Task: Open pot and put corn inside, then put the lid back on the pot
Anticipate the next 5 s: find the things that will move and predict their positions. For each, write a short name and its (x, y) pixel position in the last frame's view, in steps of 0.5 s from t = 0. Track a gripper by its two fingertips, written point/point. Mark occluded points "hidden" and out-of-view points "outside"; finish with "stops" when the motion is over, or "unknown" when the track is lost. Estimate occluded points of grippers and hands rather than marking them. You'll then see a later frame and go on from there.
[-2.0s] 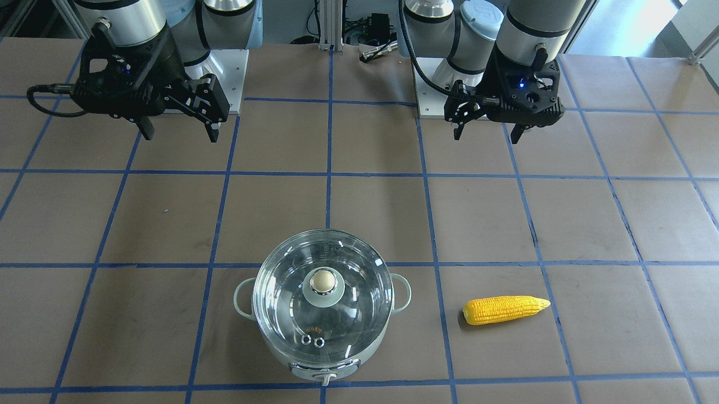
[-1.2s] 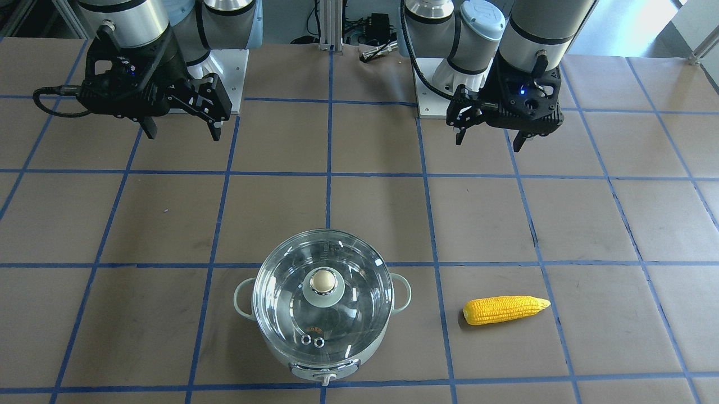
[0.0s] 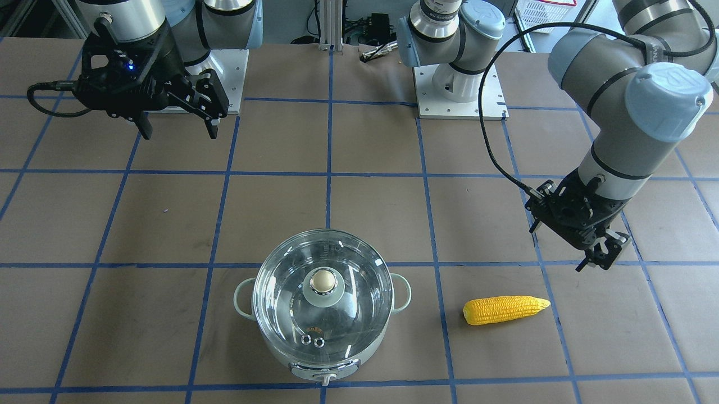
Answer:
yellow corn cob: (506, 310) (506, 310) (506, 310) (506, 309) (506, 307) (506, 305) (515, 299) (526, 291) (533, 284) (525, 279) (519, 277)
robot's left gripper: (577, 268)/(535, 234) (545, 297)/(520, 256) (530, 315)/(515, 273) (522, 324)/(509, 282) (514, 325)/(503, 284) (511, 319)/(504, 291) (529, 311)/(522, 292) (541, 302)/(535, 286) (539, 294)/(532, 279) (528, 289)/(522, 273) (524, 290)/(519, 274)
robot's right gripper: (213, 140)/(153, 140) (210, 140)/(148, 141) (213, 145)/(151, 148) (218, 170)/(157, 173) (277, 234)/(217, 234) (344, 278)/(288, 274) (341, 293)/(286, 289) (345, 294)/(292, 290) (347, 291)/(298, 287) (343, 290)/(312, 288) (341, 290)/(313, 288)

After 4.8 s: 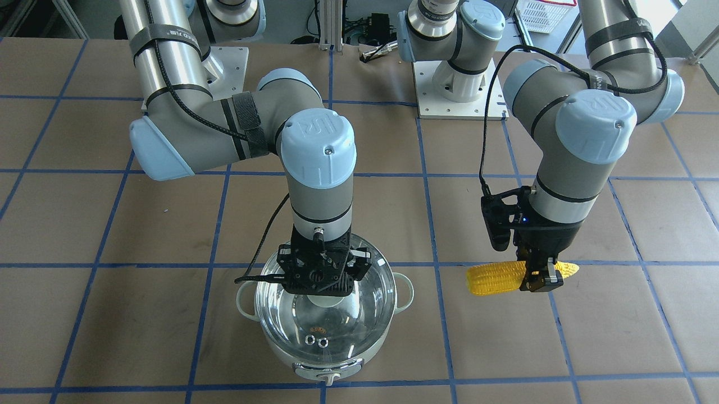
yellow corn cob: (520, 276) (517, 278) (490, 277) (452, 275) (385, 272) (349, 285) (329, 294) (326, 298) (322, 302) (323, 306) (326, 310)
glass pot lid with knob: (325, 294) (325, 294) (293, 261) (253, 219) (208, 182) (199, 176) (197, 176) (194, 177) (192, 177) (195, 193) (201, 215)
robot's left gripper: (526, 289)/(521, 273) (522, 290)/(516, 275) (505, 290)/(499, 274) (452, 288)/(447, 273) (392, 288)/(389, 274) (350, 303)/(349, 289) (334, 311)/(334, 296) (336, 313)/(334, 291) (344, 312)/(334, 271) (400, 290)/(371, 250) (493, 269)/(442, 239)
robot's right gripper: (341, 290)/(313, 289) (340, 288)/(312, 286) (328, 254)/(297, 254) (252, 190)/(218, 190) (218, 161)/(183, 162) (214, 160)/(179, 162) (213, 160)/(178, 163) (208, 161)/(173, 163) (208, 161)/(173, 163) (210, 164)/(174, 167) (218, 197)/(181, 200)

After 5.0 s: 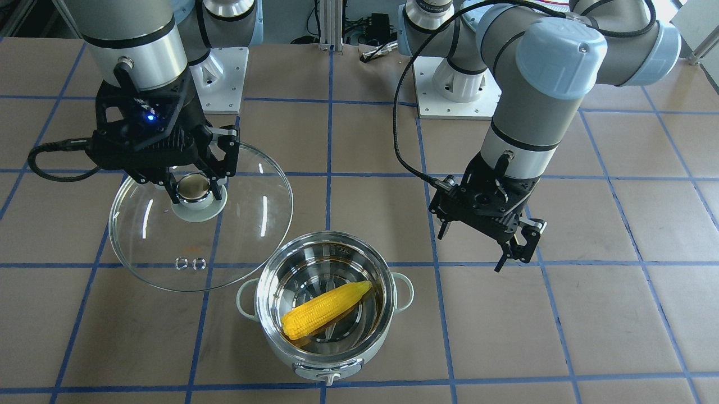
glass pot lid with knob: (201, 215) (257, 251) (312, 285) (323, 288) (323, 290) stops
robot's left gripper: (493, 269)/(442, 239) (514, 226)/(457, 211) (521, 203)/(465, 197) (521, 199)/(465, 194) (518, 168)/(463, 162) (509, 158)/(458, 153) stops
robot's right gripper: (218, 197)/(181, 200) (264, 247)/(230, 249) (328, 275)/(297, 276) (345, 281)/(316, 282) (342, 283)/(314, 286) (339, 284)/(311, 287) (340, 286)/(311, 289) stops

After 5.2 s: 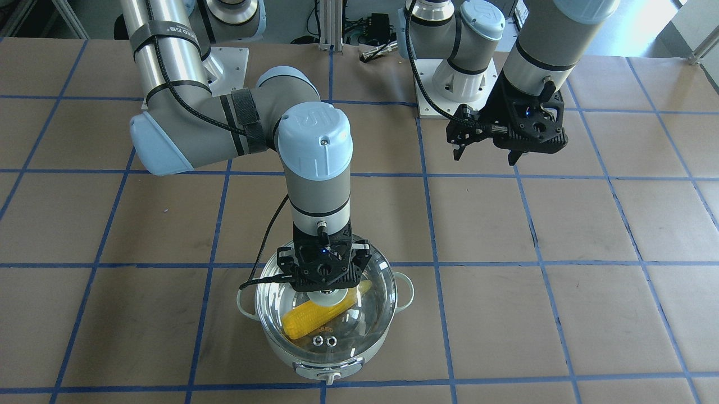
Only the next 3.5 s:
robot's right gripper: (341, 289)/(314, 292) (340, 290)/(313, 292) (340, 290)/(312, 292) (339, 284)/(302, 287) (284, 204)/(223, 202) (229, 146)/(167, 140) (216, 143)/(154, 141) (227, 144)/(167, 144)

